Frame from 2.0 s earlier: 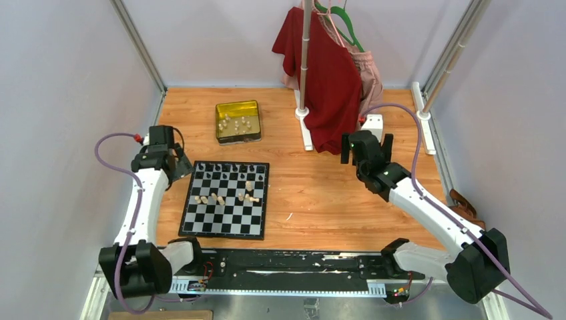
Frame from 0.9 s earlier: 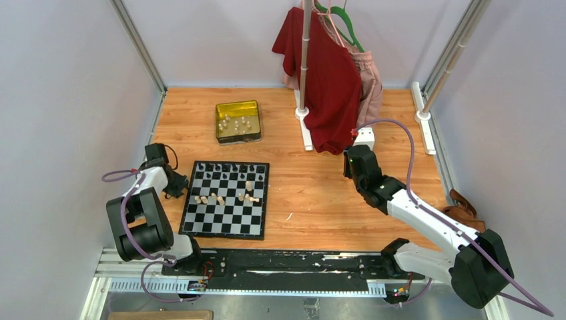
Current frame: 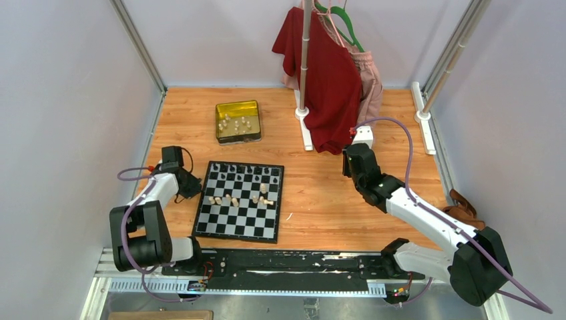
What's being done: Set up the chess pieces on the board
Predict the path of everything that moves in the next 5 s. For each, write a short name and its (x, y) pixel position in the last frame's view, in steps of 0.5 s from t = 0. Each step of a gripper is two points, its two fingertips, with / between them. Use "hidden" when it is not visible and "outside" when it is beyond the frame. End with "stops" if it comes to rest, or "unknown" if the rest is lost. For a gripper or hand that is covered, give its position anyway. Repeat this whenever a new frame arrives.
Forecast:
black and white chessboard: (241, 202) (253, 203) (264, 204) (274, 206) (280, 205) (285, 203) stops
cream chess piece: (264, 188) (277, 190) (288, 192) (298, 193) (304, 191) (308, 188) stops
cream chess piece: (235, 202) (248, 204) (260, 205) (270, 207) (277, 206) (282, 205) stops
cream chess piece: (228, 198) (241, 199) (253, 201) (263, 203) (270, 203) (274, 201) stops
robot's left gripper: (200, 191)/(200, 190) (212, 197)/(213, 196) (223, 197)/(223, 196) (233, 200)/(234, 200) (239, 197)/(240, 197) (245, 188)/(246, 187) (247, 182)/(248, 181) (224, 187)/(239, 175) (213, 155)/(226, 139) (209, 137)/(219, 126) (213, 140)/(220, 134)
robot's right gripper: (347, 159)/(353, 159) (348, 162)/(353, 162) (333, 182)/(333, 182) (323, 189)/(323, 189) (323, 190)/(323, 190) (326, 185)/(326, 185) (328, 182)/(328, 182) (327, 168)/(333, 167) (327, 164)/(333, 163) stops

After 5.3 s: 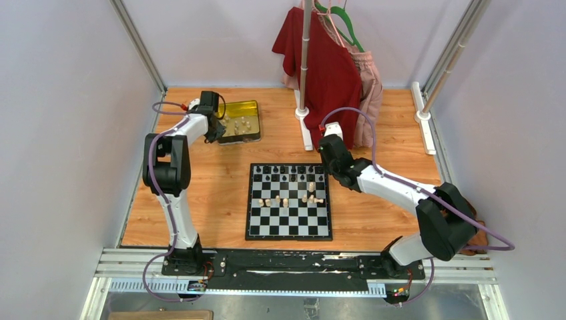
yellow metal tin: (238, 122) (233, 120) (228, 115) (236, 117) (273, 143) (304, 156) (317, 163) (320, 168) (322, 168) (325, 169) (334, 175)
robot's left gripper: (215, 139)/(219, 136) (214, 139)/(216, 137) (208, 137)/(210, 135) (214, 141)/(216, 140) (243, 161)/(246, 160) (271, 169)/(274, 169) (287, 174)/(289, 174) (288, 176)/(291, 176) (289, 177)/(292, 177) (291, 181)/(295, 181) (280, 170)/(304, 174)
robot's right gripper: (328, 162)/(334, 160) (328, 162)/(334, 160) (331, 159)/(337, 158) (347, 156)/(355, 156) (354, 161)/(369, 161) (346, 161)/(362, 160) (341, 165)/(357, 164) (342, 170)/(356, 170) (347, 168)/(351, 168) (350, 164)/(350, 164) (360, 168)/(360, 168)

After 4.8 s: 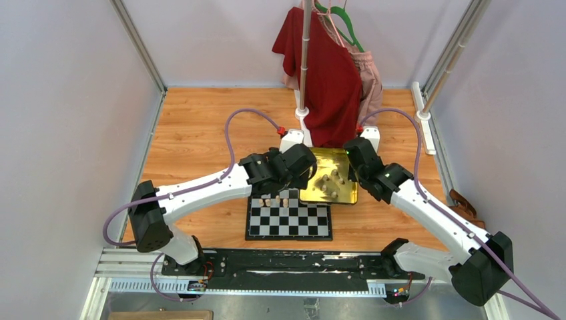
yellow metal tin: (328, 176) (347, 173) (360, 177) (360, 179) (362, 171) stops
robot's left gripper: (281, 174)/(303, 178) (262, 167)/(289, 168) (258, 163)/(285, 162) (255, 160)/(282, 157) (259, 159)/(285, 156) (257, 157)/(283, 153) (248, 160)/(273, 156) (241, 175)/(265, 170) stops
robot's right gripper: (356, 168)/(356, 168) (375, 169)/(375, 169) (388, 175)/(388, 175) (387, 180)/(387, 180) (388, 172)/(388, 172) (382, 164)/(388, 166) (386, 149)/(395, 152) (339, 159)/(347, 158) (313, 178)/(321, 175) (309, 181)/(316, 177) (309, 182)/(314, 179)

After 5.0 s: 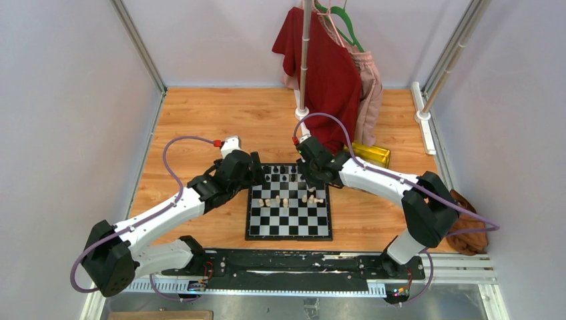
cream chess piece: (311, 187) hidden hidden hidden hidden hidden hidden hidden hidden hidden (293, 229)
robot's left gripper: (239, 177)/(263, 172) (239, 176)/(262, 171) (238, 178)/(262, 172) (235, 177)/(259, 172) (226, 177)/(251, 171) (224, 179)/(249, 172) stops
robot's right gripper: (309, 182)/(314, 179) (306, 185)/(312, 182) (310, 186)/(312, 186) (313, 184)/(315, 183) (307, 191)/(309, 189) (302, 212)/(304, 210) (295, 224)/(297, 222) (291, 227)/(292, 225) (291, 229)/(292, 227) (290, 231)/(295, 225) (289, 223)/(296, 216)

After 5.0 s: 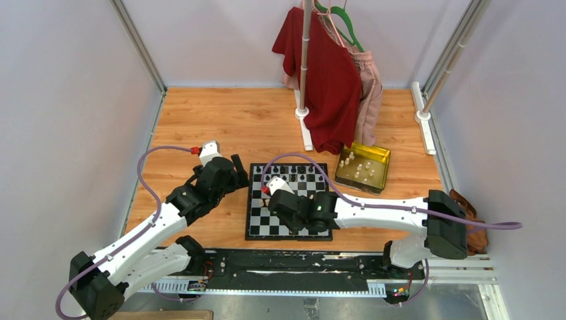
robot's right gripper: (289, 222)/(295, 216) (289, 207)/(296, 200) (284, 207)/(291, 201) (284, 205)/(289, 200) (285, 204)/(287, 202) (285, 204)/(287, 202) (283, 203)/(285, 200) (284, 216)/(286, 214) (284, 225)/(286, 222) (283, 228)/(285, 225) (283, 231)/(285, 228)

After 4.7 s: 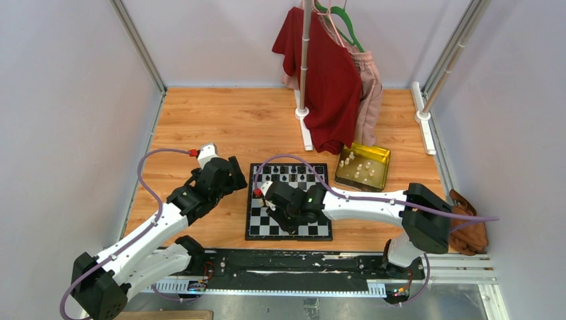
robot's right gripper: (283, 229)/(285, 226) (283, 231)/(285, 228) (282, 232)/(286, 226) (282, 232)/(287, 225) (279, 223)/(284, 216) (279, 207)/(286, 199) (276, 203)/(282, 195) (275, 201)/(280, 195) (277, 198)/(278, 196) (276, 197)/(278, 195) (274, 220)/(275, 218)

